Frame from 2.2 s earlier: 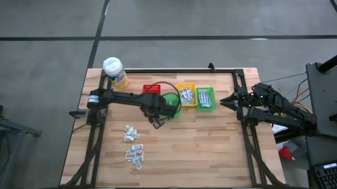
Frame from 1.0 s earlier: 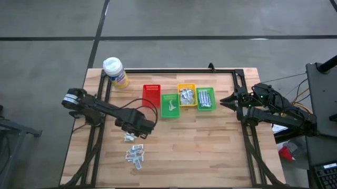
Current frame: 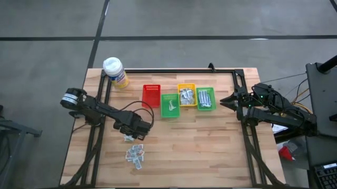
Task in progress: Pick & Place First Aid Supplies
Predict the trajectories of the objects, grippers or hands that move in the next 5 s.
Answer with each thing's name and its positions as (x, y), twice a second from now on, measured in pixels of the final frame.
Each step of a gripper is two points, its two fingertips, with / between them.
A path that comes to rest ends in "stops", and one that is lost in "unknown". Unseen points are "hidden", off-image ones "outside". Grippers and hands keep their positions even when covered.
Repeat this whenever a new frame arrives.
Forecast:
robot's left gripper: (130, 134)/(135, 136) (131, 134)/(136, 136) (132, 133)/(136, 135) (134, 134)/(135, 134) (136, 133)/(136, 133) (144, 121)/(144, 121) (158, 101)/(158, 101) (167, 96)/(167, 96) (173, 93)/(173, 93) (172, 96)/(172, 96) (171, 104)/(171, 104)

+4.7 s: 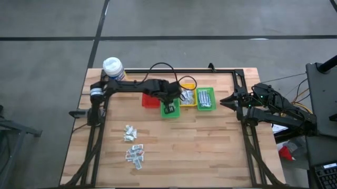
robot's left gripper: (171, 99)/(171, 99) (170, 105)/(170, 105) (170, 105)/(170, 106) (165, 101)/(166, 105) (147, 103)/(150, 107) (137, 112)/(142, 114) (133, 123)/(138, 124) (134, 125)/(139, 125) stops

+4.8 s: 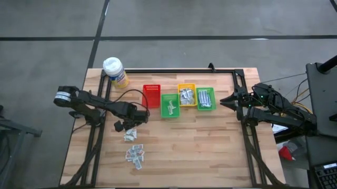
small white first aid packet: (130, 130) (130, 130) (130, 130) (130, 130) (130, 128) (131, 127) (138, 126) (150, 126) hidden hidden hidden
robot's left gripper: (134, 127)/(139, 125) (133, 126)/(137, 124) (134, 126)/(138, 125) (134, 126)/(137, 125) (136, 125)/(136, 125) (137, 124)/(137, 124) (143, 122)/(143, 122) (152, 121)/(152, 121) (165, 122)/(165, 122) (168, 112)/(168, 112) (169, 101)/(169, 101)

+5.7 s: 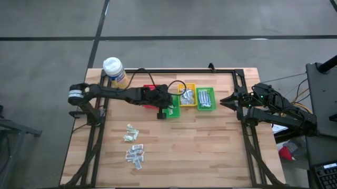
robot's left gripper: (172, 102)/(172, 102) (174, 108)/(174, 108) (174, 109)/(174, 109) (175, 105)/(175, 108) (163, 99)/(164, 104) (144, 106)/(148, 110) (139, 121)/(143, 125) (133, 129)/(138, 131) (124, 131)/(129, 132) (124, 134)/(129, 136) (123, 136)/(128, 138)

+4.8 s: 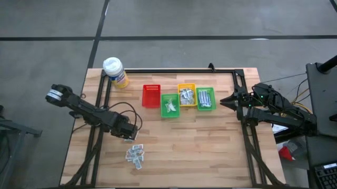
small white first aid packet: hidden hidden hidden hidden hidden hidden hidden hidden (146, 117) (164, 107) hidden
robot's left gripper: (123, 136)/(128, 137) (124, 136)/(129, 138) (125, 137)/(128, 137) (125, 136)/(127, 137) (124, 136)/(126, 136) (125, 135)/(125, 135) (125, 136)/(125, 136) (127, 133)/(127, 133) (144, 116)/(144, 116) (158, 104)/(158, 104) (170, 99)/(170, 99)

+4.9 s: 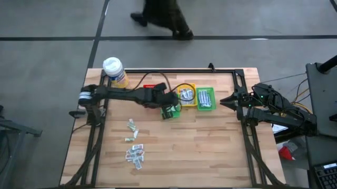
robot's left gripper: (169, 99)/(169, 99) (172, 99)/(172, 99) (169, 102)/(169, 102) (168, 103)/(168, 103) (168, 101)/(168, 104) (163, 95)/(164, 100) (150, 106)/(152, 110) (146, 116)/(149, 120) (138, 126)/(141, 130) (127, 133)/(131, 135) (126, 139)/(130, 140)

